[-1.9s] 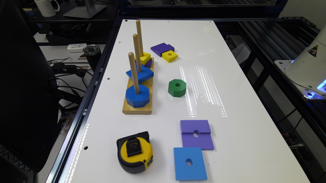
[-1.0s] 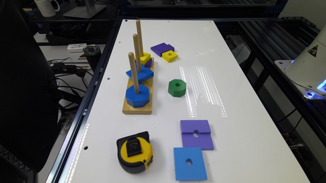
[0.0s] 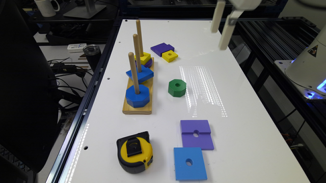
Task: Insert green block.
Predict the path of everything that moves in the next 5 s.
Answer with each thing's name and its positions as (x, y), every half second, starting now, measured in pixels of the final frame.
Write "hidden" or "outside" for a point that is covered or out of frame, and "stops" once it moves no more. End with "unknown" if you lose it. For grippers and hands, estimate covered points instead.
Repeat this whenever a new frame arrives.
gripper: (218, 31) (193, 55) (181, 67) (180, 68) (181, 68) (181, 77) (179, 84) (178, 87) stops

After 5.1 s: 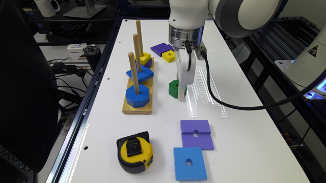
green octagonal block: (178, 89) (178, 89) (178, 89) (178, 86) (178, 77) (180, 64) (183, 47) (185, 34) (185, 25) stops
gripper: (178, 87) (178, 87) (178, 87) (177, 85) (177, 76) (180, 62) (184, 44) (186, 30) (186, 22) stops

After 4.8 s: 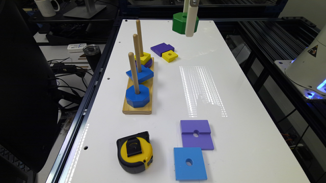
green octagonal block: (185, 23) (185, 24) (185, 24) (180, 26) (169, 31) (156, 35) (145, 40) (138, 42) stops
gripper: (186, 21) (187, 21) (186, 21) (183, 24) (171, 28) (159, 33) (147, 37) (141, 39) stops

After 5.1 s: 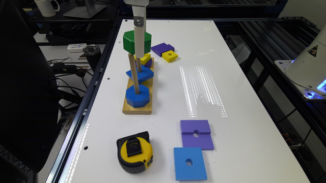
green octagonal block: (137, 43) (136, 42) (133, 42) (122, 45) (122, 45) (123, 47) (123, 47) (127, 48) (130, 49) stops
gripper: (141, 40) (140, 39) (137, 39) (126, 42) (126, 42) (127, 43) (127, 44) (131, 44) (134, 46) stops

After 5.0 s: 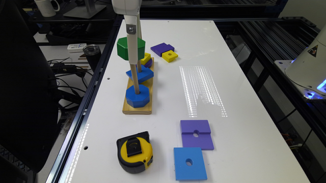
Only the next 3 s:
green octagonal block: (131, 49) (131, 48) (130, 50) (130, 54) (130, 57) (130, 57) (137, 89)
gripper: (135, 46) (134, 45) (134, 46) (134, 50) (133, 54) stops

